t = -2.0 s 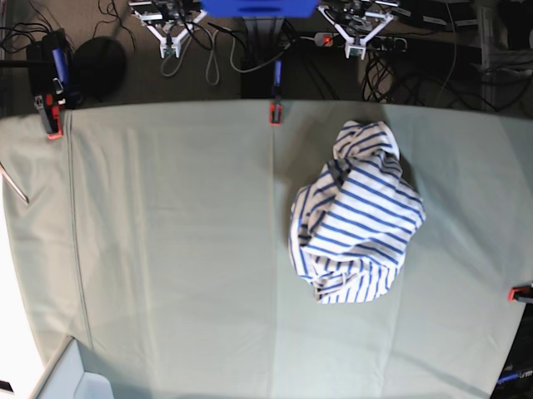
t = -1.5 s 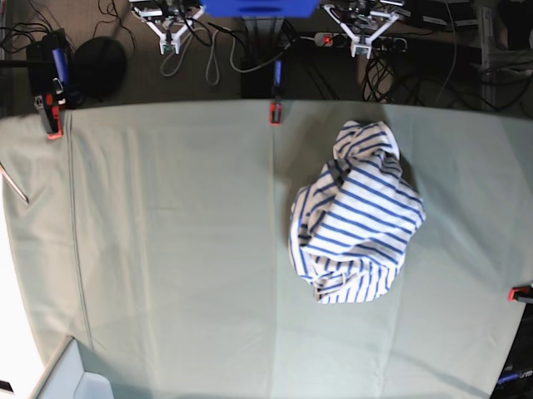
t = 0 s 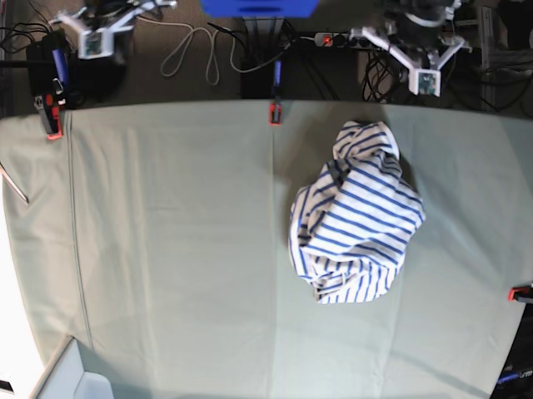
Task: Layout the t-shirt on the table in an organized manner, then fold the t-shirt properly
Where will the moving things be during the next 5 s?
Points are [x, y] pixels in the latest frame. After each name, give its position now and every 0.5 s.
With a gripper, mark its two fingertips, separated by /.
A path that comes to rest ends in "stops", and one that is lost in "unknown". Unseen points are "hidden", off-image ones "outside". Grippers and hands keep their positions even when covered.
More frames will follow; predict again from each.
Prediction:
blue and white striped t-shirt: [356, 218] [356, 218] [356, 218] [361, 217] [381, 212] [396, 208] [401, 207] [359, 217] [254, 235] [205, 238] [197, 236]
robot's left gripper: [400, 74]/[400, 74] [425, 129]/[382, 129] [415, 129]/[373, 132] [420, 140]/[419, 140] [497, 143]/[496, 143] [496, 125]/[495, 126] [501, 135]/[500, 135] [502, 155]/[501, 155] [418, 212]/[416, 212] [374, 203]/[343, 205] [340, 177]/[301, 177]
robot's right gripper: [125, 56]/[123, 56] [123, 69]/[121, 69] [132, 66]/[117, 67] [143, 85]/[128, 85] [254, 153]/[232, 161] [322, 212]/[296, 224] [319, 217]/[295, 226] [237, 272]/[234, 272] [96, 295]/[93, 294] [29, 272]/[26, 270] [45, 236]/[28, 228]

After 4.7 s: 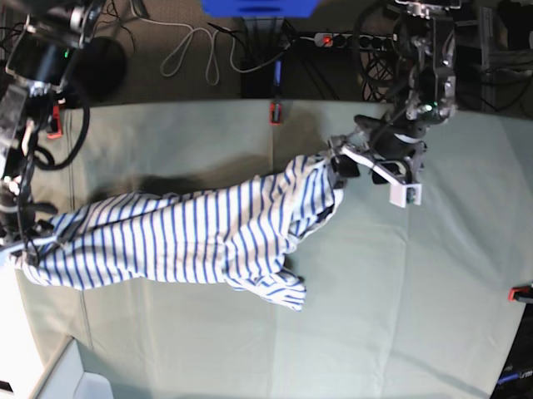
blue and white striped t-shirt: [200, 236] [194, 236] [199, 237] [305, 248] [364, 250] [316, 273] [291, 282] [275, 275] stops
robot's left gripper: [371, 180]/[333, 183] [329, 172]/[290, 169] [346, 223]/[343, 223] [495, 322]/[492, 324] outside [242, 377]/[238, 377] [177, 373]/[173, 372] [210, 395]/[182, 388] [332, 302]/[308, 305] [457, 200]/[440, 210] [471, 184]/[454, 195]
robot's right gripper: [37, 261]/[22, 253] [49, 222]/[32, 214] [55, 208]/[38, 201] [55, 205]/[38, 198] [58, 184]/[41, 177] [60, 158]/[43, 151] [63, 136]/[46, 130] [66, 135]/[50, 129] [105, 155]/[87, 151] [213, 234]/[185, 239] [226, 250]/[200, 256]

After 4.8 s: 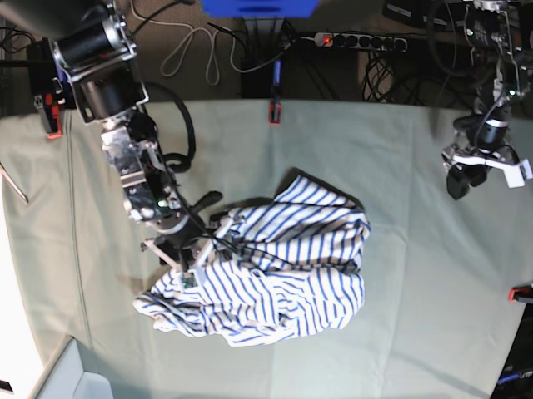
blue and white striped t-shirt: [272, 273] [272, 273] [272, 273] [237, 268] [182, 262] [175, 261] [171, 262] [196, 261] [246, 235] [252, 212] [255, 209]
robot's left gripper: [471, 184]/[455, 195] [469, 195]/[453, 206] [469, 194]/[453, 204] [446, 198]/[429, 207] [339, 189]/[314, 194] [260, 187]/[216, 189] [260, 182]/[259, 182] [440, 283]/[439, 283] [513, 220]/[512, 221] [502, 174]/[502, 175] [506, 206]/[494, 223]
robot's right gripper: [226, 254]/[200, 260] [242, 244]/[215, 250] [228, 253]/[216, 256] [86, 305]/[84, 304] [20, 284]/[18, 283] [27, 258]/[25, 257] [21, 255]/[19, 254] [26, 241]/[24, 240] [85, 189]/[83, 188] [120, 144]/[117, 143] [115, 152]/[113, 152]

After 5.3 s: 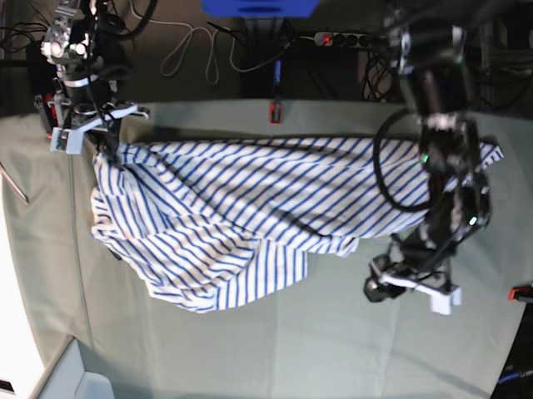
blue and white striped t-shirt: [256, 209] [256, 209] [262, 232] [273, 272] [258, 319] [223, 357] [256, 306] [279, 245] [279, 233] [279, 227] [279, 226]
robot's left gripper: [390, 283]/[370, 294] [359, 251]/[338, 259] [352, 238]/[339, 243] [374, 343]/[372, 344] outside outside [443, 316]/[440, 317] [493, 210]/[491, 211] [482, 183]/[481, 184] [485, 186]/[484, 188] [471, 159]/[470, 161]
robot's right gripper: [115, 152]/[113, 152] [115, 152]/[113, 152] [116, 158]/[114, 158] [100, 204]/[98, 204] outside outside [114, 232]/[111, 231] [171, 134]/[168, 134] [180, 101]/[178, 101] [191, 111]/[189, 112] [152, 131]/[132, 134]

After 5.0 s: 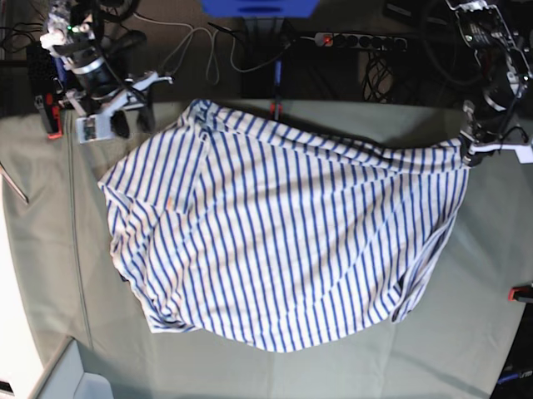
blue and white striped t-shirt: [279, 226] [279, 226] [279, 226] [280, 226] [274, 223] [272, 222] stops
robot's left gripper: [471, 159]/[470, 161] [469, 171]/[468, 173] [472, 163]/[465, 174] [476, 165]/[469, 176] [495, 161]/[489, 172] [513, 160]/[501, 178] [470, 233]/[455, 259] [452, 222]/[434, 245] [454, 196]/[437, 219] [448, 184]/[443, 190] [446, 217]/[446, 217]
robot's right gripper: [152, 131]/[132, 134] [178, 196]/[154, 201] [189, 204]/[167, 207] [165, 196]/[163, 196] [65, 151]/[64, 150] [83, 119]/[77, 119] [71, 163]/[51, 164] [112, 230]/[93, 231] [118, 210]/[101, 211] [104, 184]/[102, 184] [90, 192]/[88, 193]

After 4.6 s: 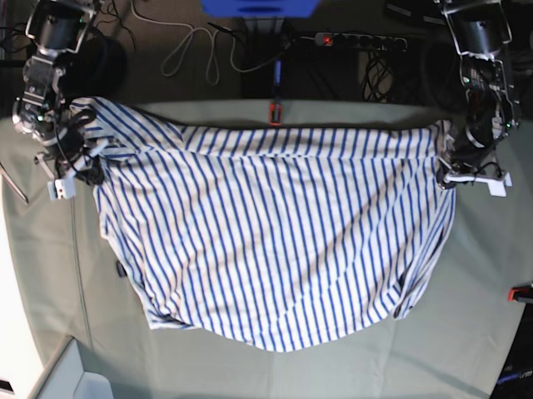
blue and white striped t-shirt: [269, 221] [268, 221] [268, 221] [268, 221] [255, 280] [217, 346] [207, 359] [246, 296] [247, 292] [252, 327] [219, 363]
robot's left gripper: [444, 182]/[443, 182] [448, 216]/[448, 216] [471, 156]/[449, 180] [444, 170]/[443, 171] [454, 303]/[453, 304] outside outside [443, 303]/[443, 305] [457, 269]/[457, 270] [505, 350]/[504, 352] outside
robot's right gripper: [103, 177]/[101, 177] [91, 190]/[89, 190] [92, 185]/[90, 186] [93, 183]/[91, 183] [75, 273]/[73, 273] outside outside [40, 282]/[38, 282] [24, 236]/[22, 236] outside outside

